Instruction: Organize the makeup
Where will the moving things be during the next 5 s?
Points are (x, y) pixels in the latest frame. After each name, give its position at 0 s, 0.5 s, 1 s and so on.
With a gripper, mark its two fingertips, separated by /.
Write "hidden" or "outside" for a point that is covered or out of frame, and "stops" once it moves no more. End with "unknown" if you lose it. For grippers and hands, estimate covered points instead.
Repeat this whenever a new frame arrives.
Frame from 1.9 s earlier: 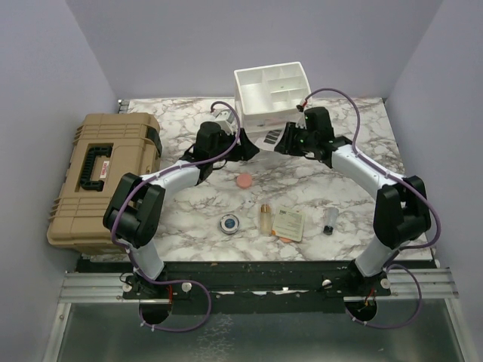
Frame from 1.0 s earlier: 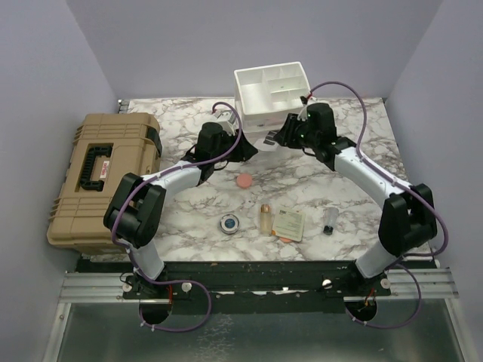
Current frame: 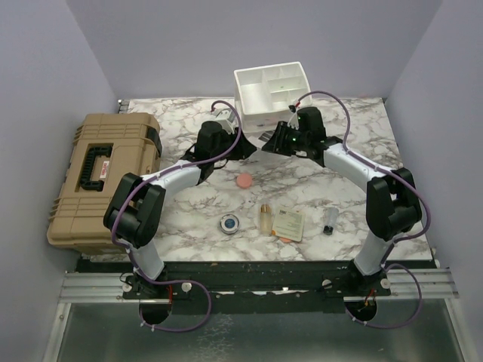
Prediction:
robot's left gripper: (250, 148)/(256, 148) (250, 146)/(255, 146) (251, 147)/(254, 147) (251, 147)/(254, 147) (251, 147)/(255, 147) (251, 147)/(256, 147) (247, 146)/(259, 146) (242, 138)/(256, 140) (239, 139)/(253, 141) stops
robot's right gripper: (263, 148)/(268, 150) (260, 145)/(265, 147) (262, 130)/(268, 132) (266, 140)/(269, 140) (272, 139)/(276, 139) (270, 133)/(281, 132) (286, 186)/(302, 188) (293, 214)/(307, 222) (292, 225)/(303, 233) (293, 229)/(296, 231) (297, 227)/(297, 227)

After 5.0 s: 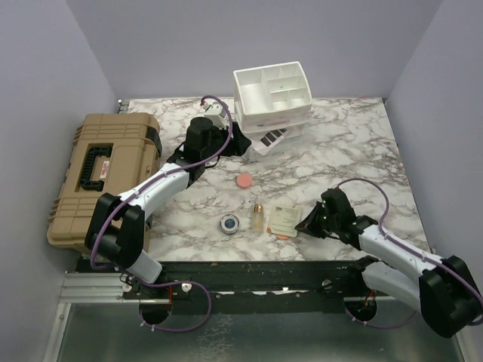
flat cream packet: (284, 221) (284, 207) (282, 205) (280, 204) (282, 204) (283, 201) (281, 197) (281, 194) (282, 176) (285, 136) (282, 138)
gold-capped bottle: (257, 219) (261, 219) (261, 219) hidden hidden (251, 219) stops
robot's left gripper: (236, 140)/(251, 142) (235, 140)/(251, 142) (265, 193)/(276, 204) (271, 209)/(282, 225) (268, 206)/(279, 219) (274, 210)/(275, 211) (274, 211)/(274, 211) (268, 208)/(277, 215) (248, 192)/(270, 204) (229, 188)/(253, 193) (220, 187)/(244, 189)
robot's right gripper: (297, 227)/(297, 227) (295, 208)/(295, 208) (292, 210)/(292, 210) (289, 207)/(289, 207) (287, 206)/(287, 206) (286, 203)/(286, 203) (281, 200)/(285, 202) (284, 197)/(284, 197) (290, 176)/(290, 176) (290, 140)/(290, 140) (287, 142)/(287, 142)

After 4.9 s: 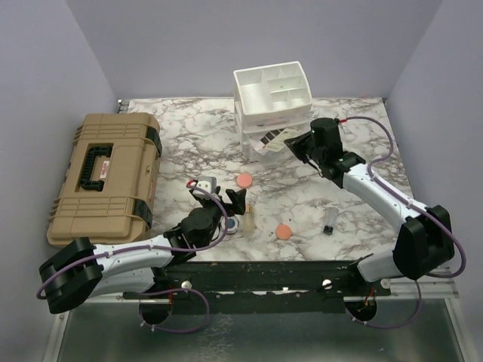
robot's left gripper: (221, 187)/(245, 189) (218, 188)/(242, 190) (218, 188)/(242, 189) (218, 186)/(242, 187) (221, 186)/(245, 188) (225, 185)/(249, 187) (221, 184)/(245, 184) (218, 182)/(243, 182) stops
robot's right gripper: (288, 141)/(288, 141) (287, 137)/(287, 137) (288, 130)/(288, 130) (285, 125)/(288, 135) (285, 121)/(290, 131) (280, 160)/(293, 165) (276, 219)/(293, 219) (277, 232)/(293, 230) (279, 234)/(294, 232) (281, 230)/(288, 229) (281, 227)/(282, 227)

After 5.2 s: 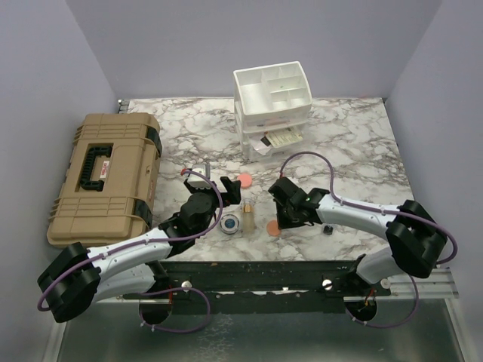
round orange puff: (274, 228) (280, 195) (290, 143) (286, 131) (282, 130) (282, 128) (284, 129) (285, 131) (285, 133) (284, 139) (284, 139)
robot's left gripper: (215, 182)/(239, 181) (215, 181)/(239, 180) (216, 183)/(240, 183) (220, 186)/(244, 187) (221, 183)/(245, 185) (219, 182)/(243, 183) (218, 182)/(242, 183) (218, 182)/(242, 182) (219, 178)/(244, 178) (221, 150)/(246, 150) (224, 117)/(249, 116)
robot's right gripper: (280, 225)/(280, 225) (283, 203)/(283, 203) (296, 146)/(296, 146) (292, 134)/(292, 134) (289, 132)/(289, 132) (288, 133)/(288, 133) (290, 131)/(290, 131) (290, 132)/(290, 132) (289, 127)/(294, 131) (295, 125)/(300, 129) (296, 140)/(303, 145)

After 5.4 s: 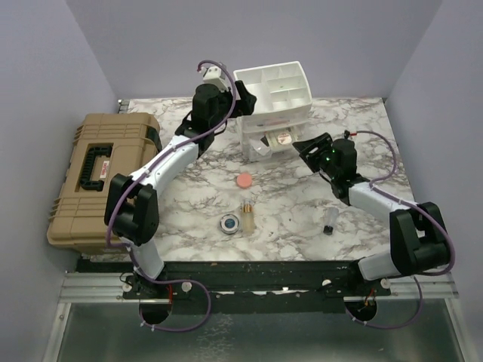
white drawer organizer: (272, 111) (275, 112) (277, 114) (278, 118) (282, 122) (286, 121) (289, 120) (294, 119) stops
robot's left gripper: (232, 100)/(255, 98) (242, 106)/(253, 106) (244, 105)/(248, 105) (246, 111)/(250, 110) (251, 117)/(255, 116) (257, 118)/(261, 117) (260, 117)/(264, 116) (266, 119)/(270, 117) stops
robot's right gripper: (296, 143)/(302, 153) (286, 145)/(290, 154) (281, 147)/(284, 153) (282, 147)/(286, 154) (285, 145)/(290, 152) (297, 141)/(301, 147) (307, 145)/(309, 149) (301, 155)/(304, 163) (298, 159)/(300, 164) stops

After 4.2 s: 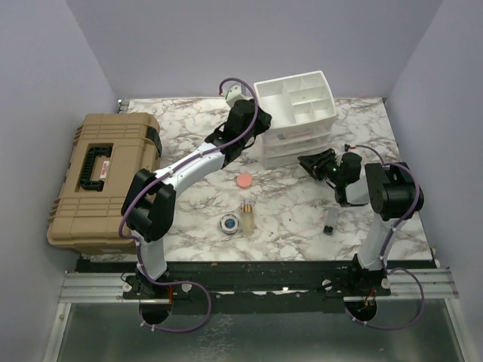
white drawer organizer: (295, 119) (296, 121) (297, 123) (293, 124) (289, 124) (297, 135) (300, 140) (301, 143) (301, 147) (303, 147) (306, 145)
robot's left gripper: (266, 119)/(270, 117) (267, 118)/(271, 116) (266, 118)/(270, 117) (259, 124)/(263, 124) (256, 107)/(259, 107) (265, 115)/(272, 119) (249, 123)/(269, 131) (264, 179)/(279, 185) (278, 174)/(291, 180) (283, 175)/(293, 180) (278, 169)/(288, 174)
robot's right gripper: (299, 158)/(300, 162) (297, 157)/(298, 161) (298, 160)/(299, 166) (300, 168)/(301, 173) (331, 162)/(334, 165) (358, 131)/(364, 139) (345, 128)/(352, 137) (322, 135)/(327, 141) (312, 162)/(314, 165) (314, 161)/(315, 161) (321, 165)/(322, 166)

